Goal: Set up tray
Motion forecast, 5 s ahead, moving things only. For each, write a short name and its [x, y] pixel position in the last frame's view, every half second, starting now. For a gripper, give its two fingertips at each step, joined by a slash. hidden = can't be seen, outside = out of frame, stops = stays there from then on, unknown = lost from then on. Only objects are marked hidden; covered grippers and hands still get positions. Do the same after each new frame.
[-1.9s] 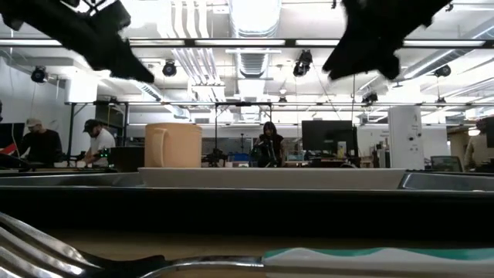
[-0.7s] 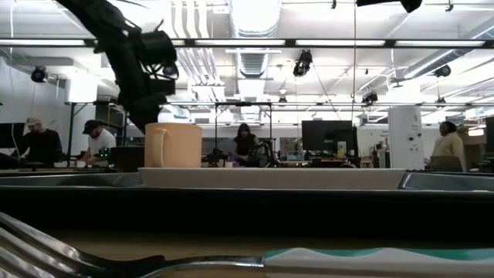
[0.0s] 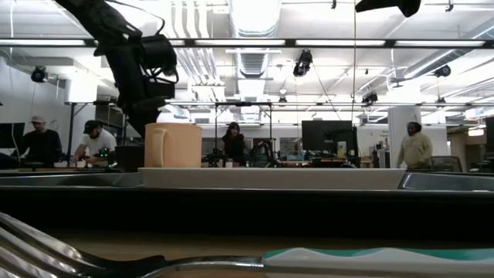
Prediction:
dark gray bowl: [136, 159] [135, 159] [134, 160] [123, 158] [167, 96] [238, 56] [255, 74] [259, 104] [263, 135] [263, 141] [262, 141]
robot's left gripper: [151, 138]/[154, 139] [149, 142]/[152, 142] [142, 155]/[145, 155] [143, 154]/[143, 154] [180, 75]/[180, 75] [240, 27]/[240, 27] [275, 56]/[275, 56] [267, 122]/[267, 122] [275, 113]/[275, 110] outside outside
robot's right gripper: outside/[354, 10] outside/[354, 9] outside/[354, 9] outside/[354, 9] outside/[354, 9] outside/[358, 8] outside/[364, 6] outside/[364, 7] outside/[364, 7] [363, 21]/[365, 28] [380, 132]/[379, 134]

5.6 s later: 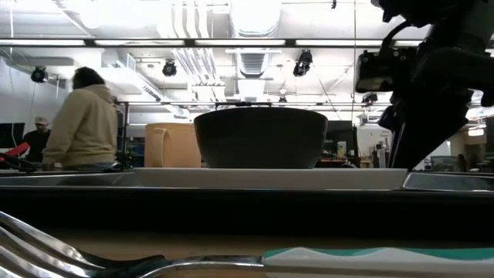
dark gray bowl: [261, 141] [242, 141] stops
white plate: [270, 179] [245, 179] stops
robot's left gripper: outside outside [126, 11]/outside [18, 9]/outside outside outside outside outside outside outside outside
robot's right gripper: [393, 182]/[389, 182] [384, 176]/[381, 176] [342, 7]/[341, 17] [351, 24]/[350, 31] [354, 37]/[353, 43] [353, 38]/[352, 43] [354, 40]/[353, 45] [355, 42]/[354, 47] [356, 41]/[355, 47] [354, 42]/[353, 47] [350, 44]/[349, 49]

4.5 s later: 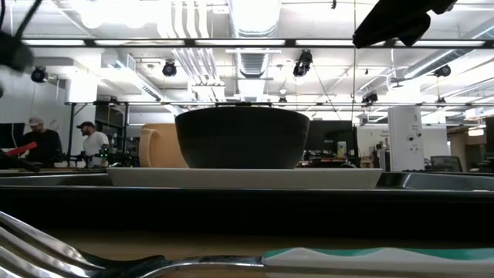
robot's left gripper: outside outside outside outside outside outside outside outside outside [21, 133]/[19, 133] [48, 134]/[51, 135]

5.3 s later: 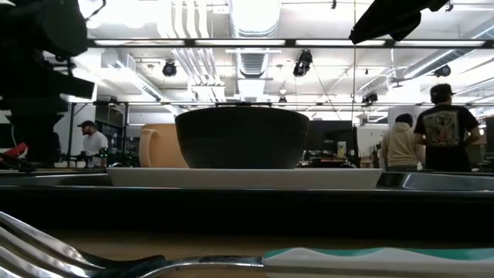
gray cloth napkin: hidden hidden hidden hidden [45, 174] [43, 172] [41, 170] [54, 154] [60, 141] [73, 122] [125, 77]
robot's left gripper: [39, 153]/[41, 156] [56, 159]/[53, 160] [68, 159]/[67, 159] [51, 182]/[48, 183] [45, 204]/[43, 206] [47, 200]/[47, 200] [57, 179]/[57, 179] [82, 129]/[82, 129] [88, 95]/[88, 95] [102, 51]/[102, 51] outside

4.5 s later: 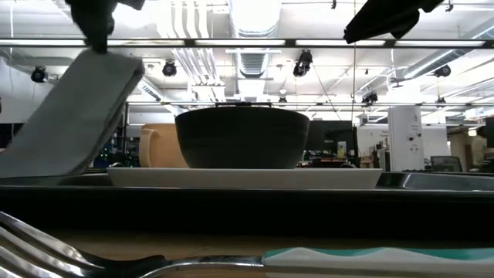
gray cloth napkin: [73, 122] [125, 77] [184, 50] [214, 45] [214, 45] [217, 45] [221, 45] [222, 45] [233, 45] [277, 44] [342, 37]
robot's left gripper: [102, 51]/[102, 51] outside outside outside outside outside outside outside outside outside outside
robot's right gripper: [345, 36]/[344, 42] [344, 35]/[342, 44] [340, 20]/[343, 30] outside outside outside outside outside outside outside outside

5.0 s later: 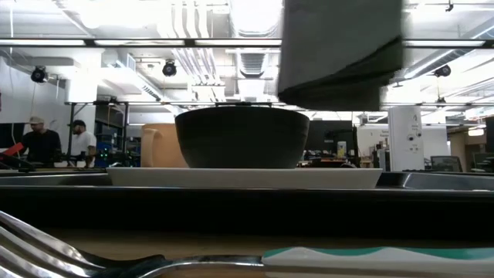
gray cloth napkin: [342, 37] [426, 77] [467, 54] [460, 77] [452, 100] [475, 66] hidden hidden hidden [472, 89] [451, 116]
robot's right gripper: outside outside outside outside outside outside outside outside outside outside [438, 42]/[438, 42]

